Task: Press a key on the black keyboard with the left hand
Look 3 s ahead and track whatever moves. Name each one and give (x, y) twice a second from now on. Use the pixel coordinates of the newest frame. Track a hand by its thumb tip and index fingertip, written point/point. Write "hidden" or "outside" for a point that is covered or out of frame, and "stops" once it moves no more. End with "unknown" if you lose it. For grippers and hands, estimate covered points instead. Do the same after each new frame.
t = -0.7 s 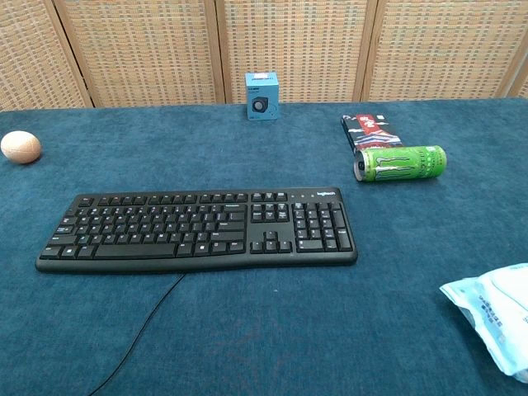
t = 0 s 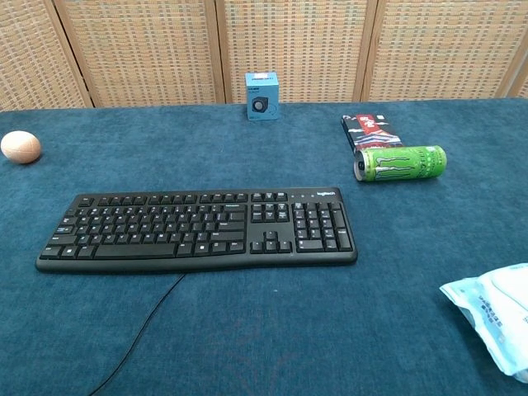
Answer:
left robot hand: outside (5, 253)/(66, 207) (49, 266)/(99, 226) (66, 271)/(110, 234) (70, 273)/(112, 237) (53, 227)/(89, 167) outside

